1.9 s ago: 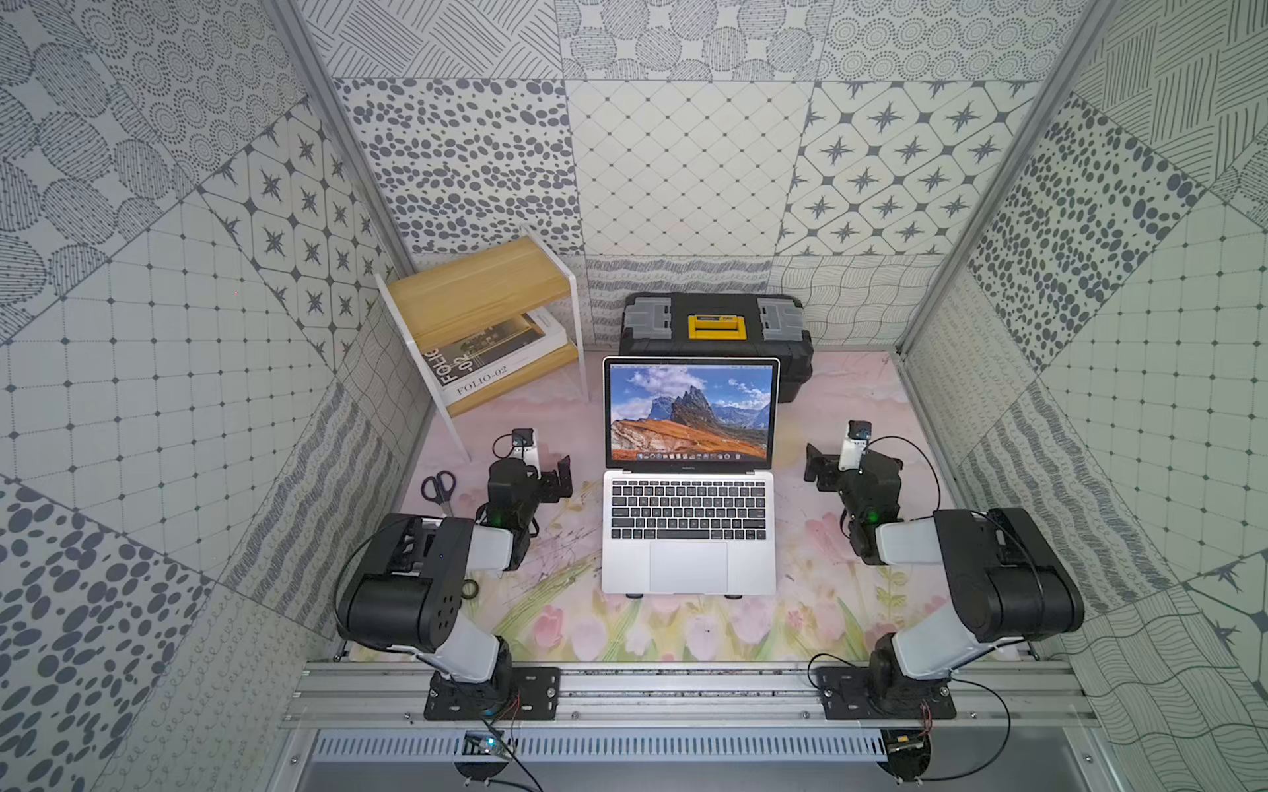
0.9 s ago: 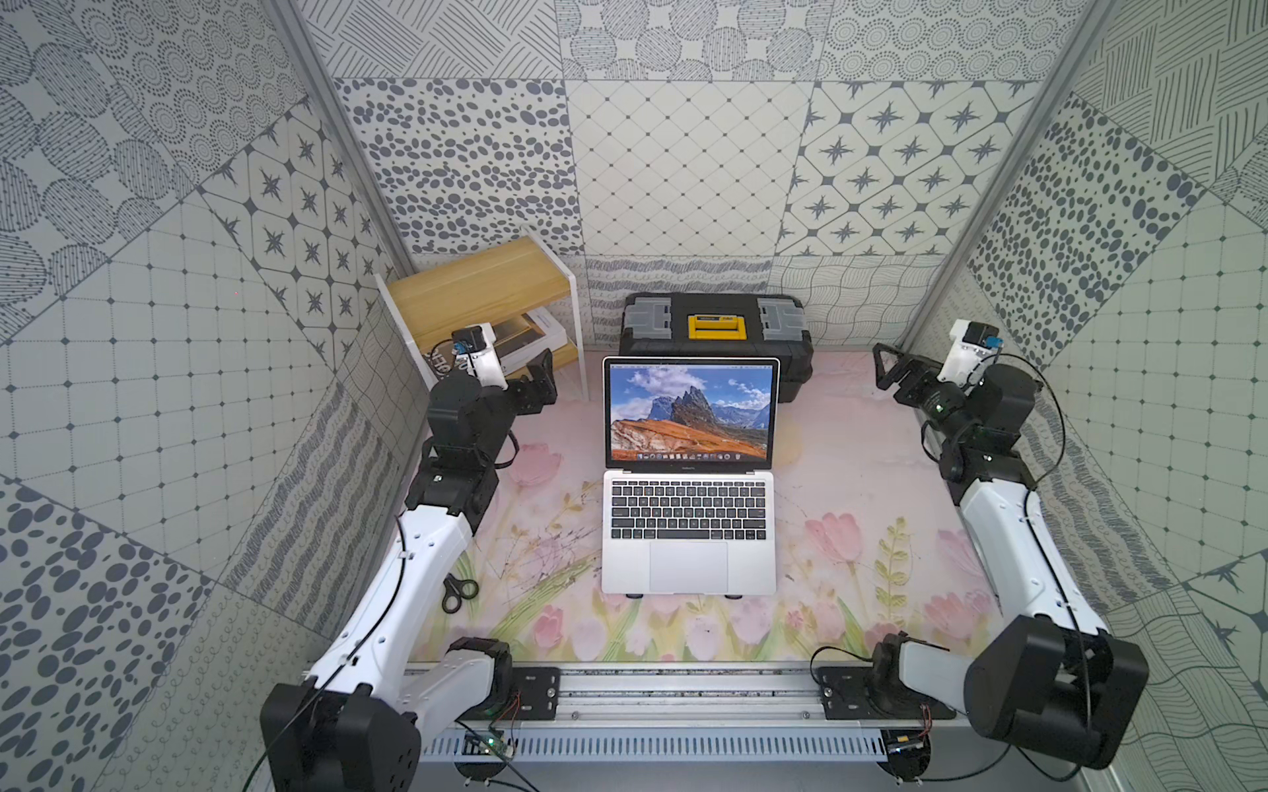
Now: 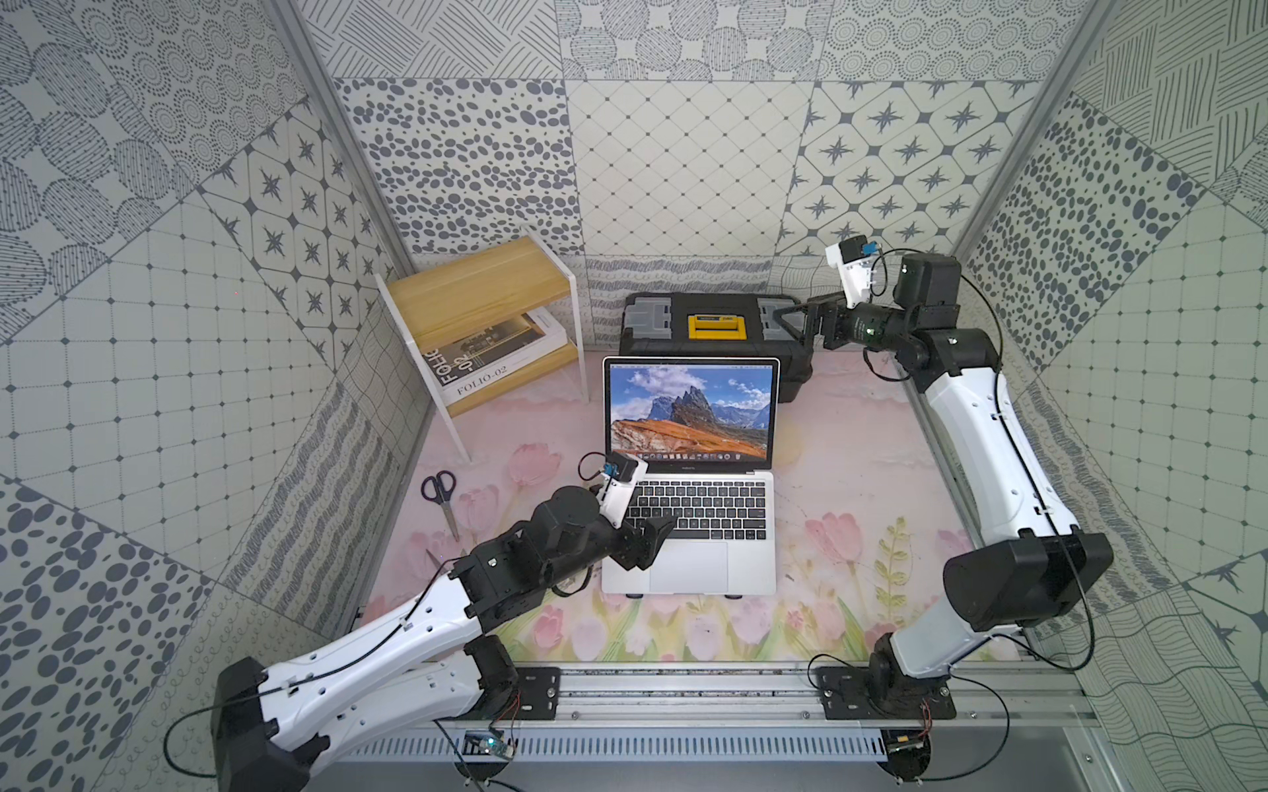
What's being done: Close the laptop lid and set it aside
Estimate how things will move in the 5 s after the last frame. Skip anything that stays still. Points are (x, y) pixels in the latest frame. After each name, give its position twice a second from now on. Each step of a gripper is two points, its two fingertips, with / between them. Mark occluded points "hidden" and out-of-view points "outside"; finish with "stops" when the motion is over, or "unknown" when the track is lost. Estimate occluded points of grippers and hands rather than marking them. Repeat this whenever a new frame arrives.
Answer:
silver laptop: (689, 475) (689, 475) (689, 475) (689, 475) (689, 475) (689, 478) (689, 481) (691, 488) (691, 496) (691, 501) (691, 506)
robot's left gripper: (638, 493)/(674, 518) (644, 529)/(677, 546) (653, 540)/(685, 553) (657, 542)/(688, 554) (660, 541)/(691, 552) (663, 539)/(695, 551) (671, 539)/(702, 550) stops
robot's right gripper: (776, 314)/(809, 304) (705, 349)/(730, 321) (700, 365)/(720, 336) (693, 378)/(708, 347) (693, 385)/(704, 358) (692, 385)/(700, 361) (689, 394)/(695, 371) (684, 417)/(690, 389) (683, 436)/(690, 406) (684, 460)/(692, 428) (682, 474)/(692, 438)

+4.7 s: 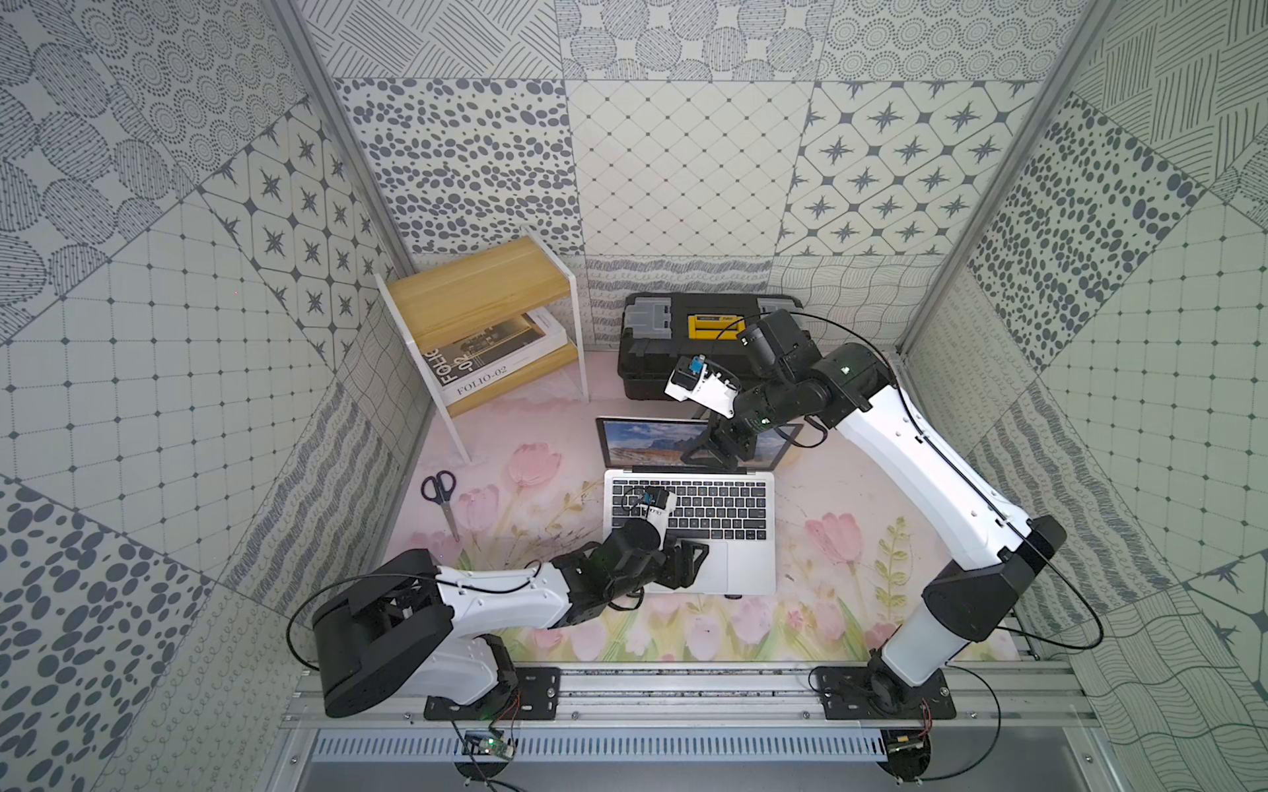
silver laptop: (691, 503) (691, 508) (691, 513) (691, 516) (691, 521) stops
robot's left gripper: (674, 539)/(706, 548) (674, 539)/(705, 547) (644, 544)/(679, 547) (579, 527)/(613, 516) (525, 456)/(562, 438) (577, 400)/(614, 394) (631, 435)/(663, 441) (634, 473)/(664, 485) (626, 472)/(660, 485) (614, 475)/(652, 486) (608, 477)/(649, 486)
robot's right gripper: (683, 461)/(692, 427) (682, 480)/(692, 444) (683, 480)/(694, 447) (683, 480)/(694, 447) (682, 491)/(693, 454) (673, 521)/(683, 473) (671, 524)/(682, 473) (682, 518)/(699, 467) (777, 429)/(824, 427) (761, 477)/(807, 479) (757, 489)/(802, 488)

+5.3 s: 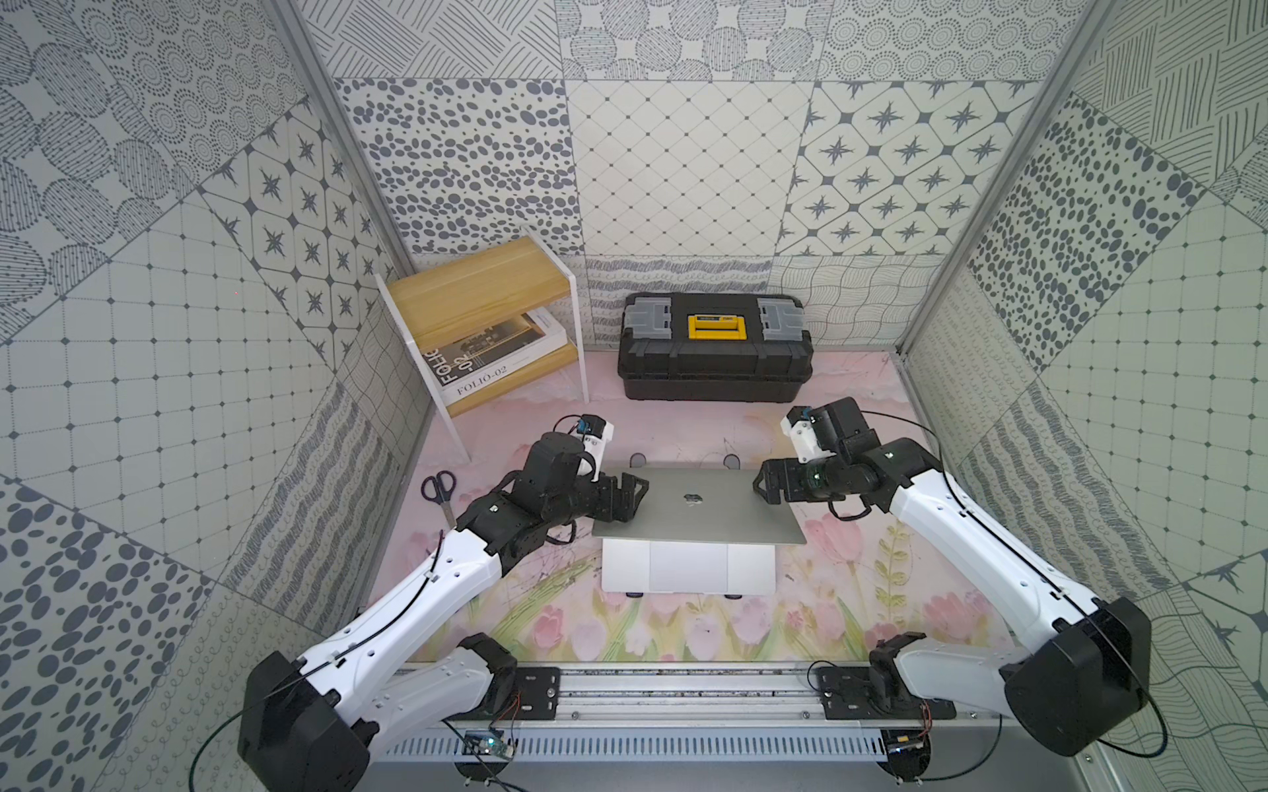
robot's left gripper: (605, 476)/(647, 485) (600, 494)/(642, 500) (594, 494)/(636, 499) (586, 523)/(626, 525) (592, 529)/(630, 529) (598, 528)/(629, 523) (605, 537)/(631, 531) (606, 545)/(629, 539) (621, 550)/(639, 542) (627, 540)/(639, 535) (627, 528)/(637, 523)
robot's right gripper: (755, 487)/(799, 486) (752, 493)/(796, 492) (754, 501)/(797, 503) (762, 523)/(806, 527) (755, 518)/(798, 522) (745, 516)/(783, 521) (744, 519)/(775, 524) (749, 529)/(775, 534) (748, 532)/(768, 537) (754, 525)/(769, 530) (753, 513)/(762, 521)

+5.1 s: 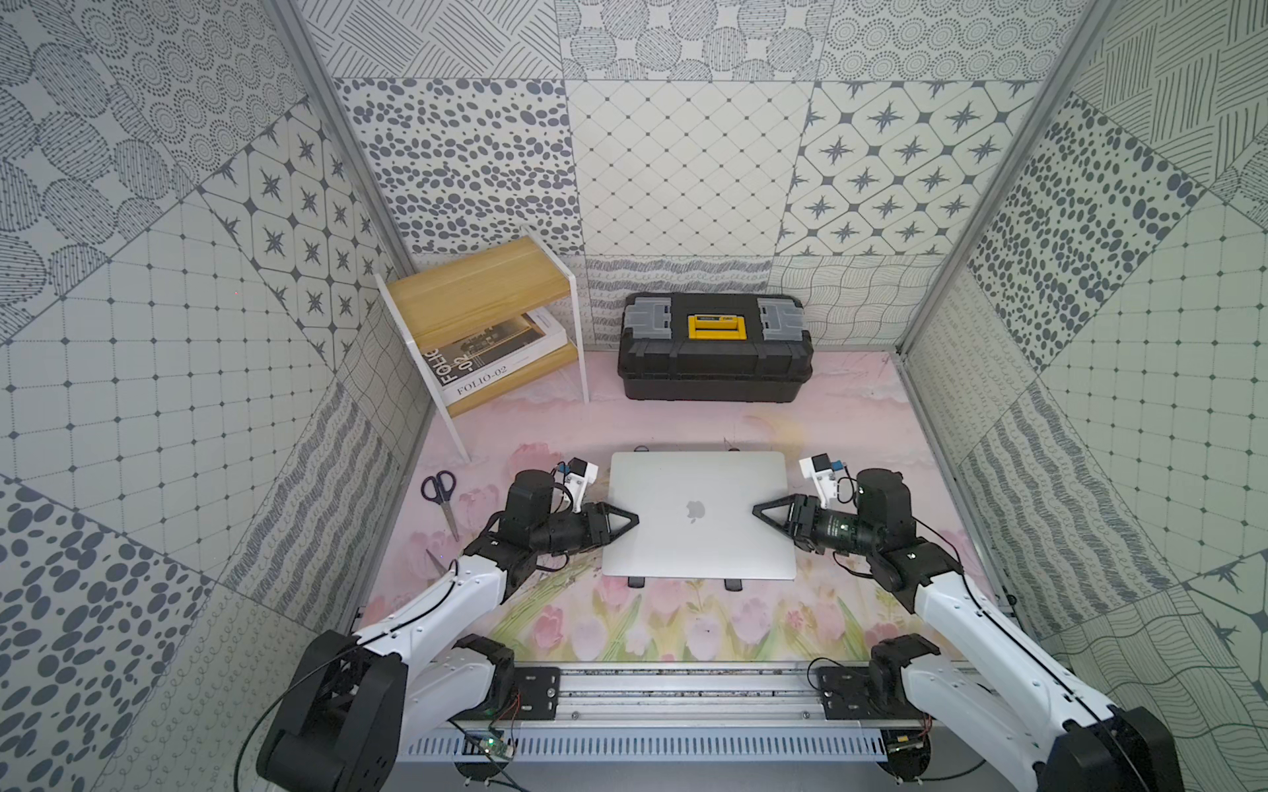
silver laptop: (697, 515) (695, 489) (686, 450) (683, 410) (679, 394) (666, 399) (647, 404) (644, 396) (641, 383) (619, 330) (559, 280)
robot's left gripper: (627, 525)/(638, 520) (622, 505)/(634, 497) (600, 469)/(612, 455) (582, 429)/(582, 408) (580, 412)/(572, 391) (579, 415)/(571, 396) (580, 417)/(577, 410) (581, 411)/(578, 405) (578, 404)/(576, 399) (559, 354)/(556, 348) (488, 298)/(485, 291)
robot's right gripper: (753, 510)/(761, 519) (751, 486)/(752, 490) (741, 439)/(741, 444) (743, 390)/(742, 395) (744, 381)/(742, 386) (729, 386)/(727, 390) (708, 385)/(707, 390) (704, 361)/(701, 376) (718, 345)/(710, 368) (776, 345)/(767, 368) (772, 361)/(764, 385)

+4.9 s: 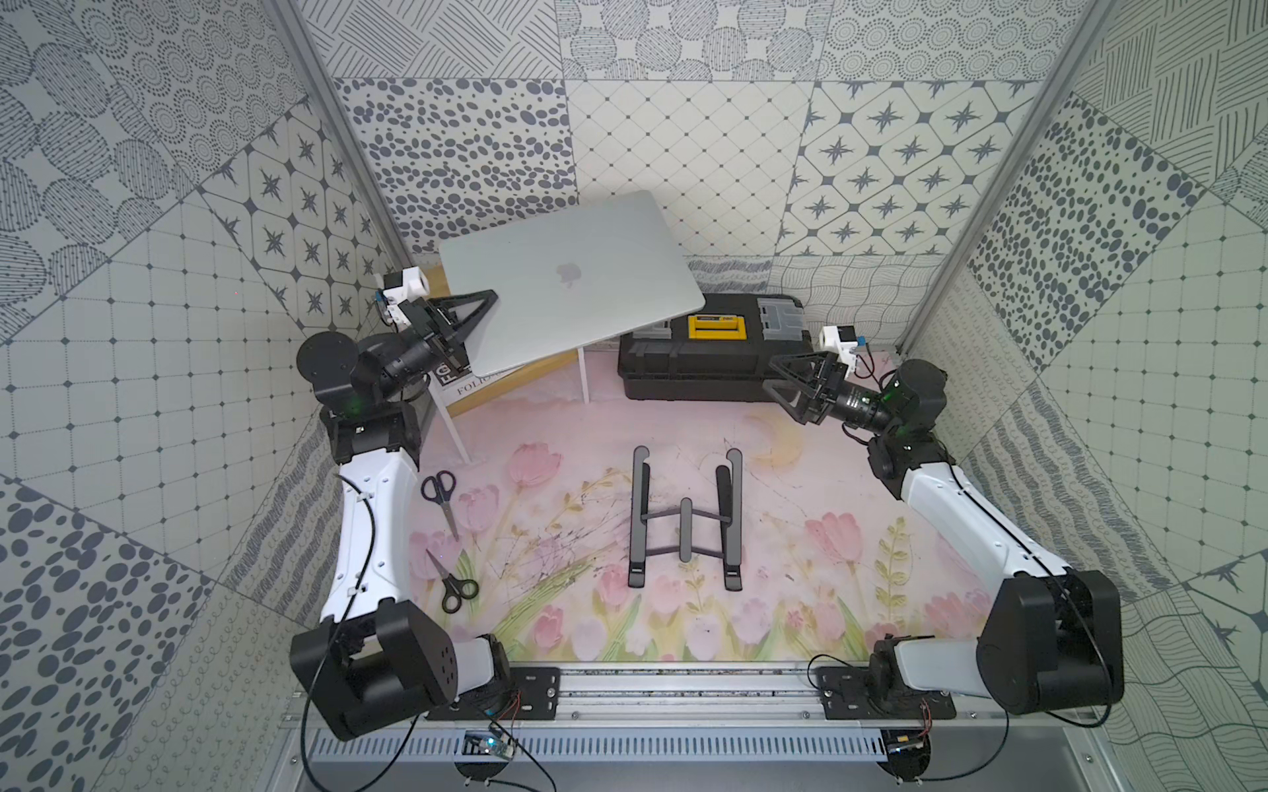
silver laptop: (569, 283) (497, 259) (472, 273) (468, 280) (469, 283) (463, 288) (458, 291) stops
robot's left gripper: (498, 302)/(495, 295) (441, 286)/(436, 278) (421, 299)/(417, 291) (420, 305)/(417, 297) (422, 310)/(419, 303) (418, 316)/(414, 300) (409, 316)/(407, 291) (400, 326)/(403, 295) (404, 343)/(408, 321) (406, 334)/(405, 324) (399, 327)/(398, 318)

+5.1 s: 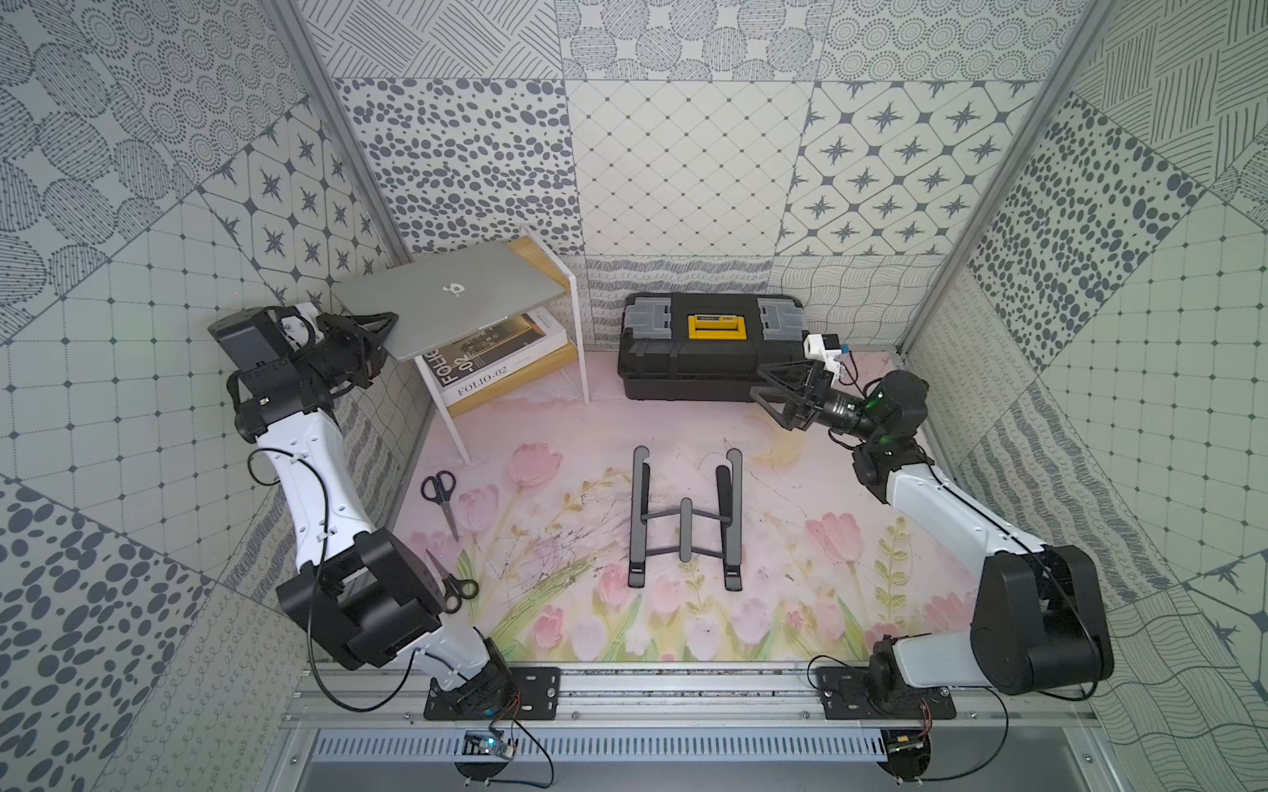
robot's left gripper: (398, 325)/(397, 316) (397, 331)/(395, 322) (378, 319)/(373, 311) (377, 310)/(372, 302) (397, 308)/(391, 300) (410, 319)/(406, 311) (406, 313)/(401, 306) (406, 308)/(401, 301) stops
robot's right gripper: (760, 369)/(751, 391) (760, 369)/(751, 392) (758, 370)/(749, 392) (691, 353)/(684, 372) (622, 316)/(620, 336) (614, 325)/(614, 345) (621, 325)/(619, 344) stops

